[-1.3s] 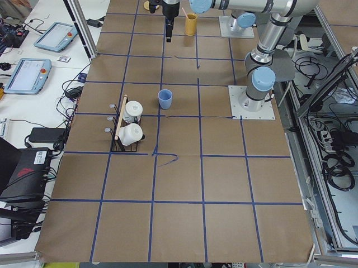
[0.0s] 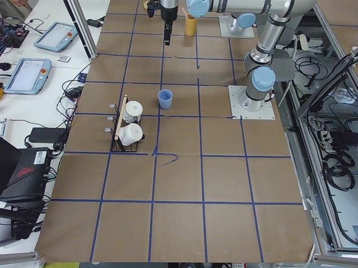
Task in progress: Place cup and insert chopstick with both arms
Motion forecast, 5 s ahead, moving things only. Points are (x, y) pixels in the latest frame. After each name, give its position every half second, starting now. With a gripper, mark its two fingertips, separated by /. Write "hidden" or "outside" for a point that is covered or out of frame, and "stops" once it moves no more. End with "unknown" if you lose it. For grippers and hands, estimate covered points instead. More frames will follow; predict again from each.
light blue cup: (165, 99) (165, 99) (165, 99) (166, 99) (164, 93) (156, 73) (152, 61) (150, 55) (149, 50) stops
left gripper: (152, 17)/(150, 17) (170, 10)/(167, 10) (184, 7)/(181, 7) (187, 12)/(184, 12) (188, 15)/(186, 15) (187, 12)/(185, 12) outside outside outside outside outside
right gripper: (167, 45)/(167, 42) (169, 72)/(169, 68) (169, 91)/(169, 87) (167, 93)/(168, 90) (164, 88)/(164, 85) (156, 67)/(157, 65) (153, 56)/(153, 54) (151, 50)/(151, 48) (149, 44)/(149, 42) (155, 39)/(155, 35) (164, 40)/(163, 37)

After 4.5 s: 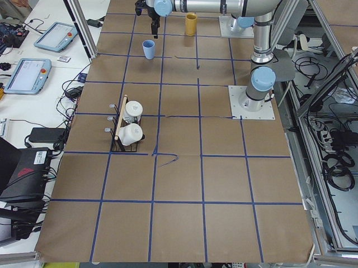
pink chopstick: hidden hidden (150, 27) (148, 33) (148, 37) (149, 40) (145, 43) (142, 43) stops
left gripper: outside outside (148, 14)/(146, 14) (145, 19)/(143, 19) (146, 24)/(144, 24) (148, 29)/(145, 29) (151, 19)/(148, 19) (152, 14)/(150, 14) stops
right gripper: (156, 39)/(155, 35) (164, 40)/(164, 37) (168, 41)/(168, 39) stops

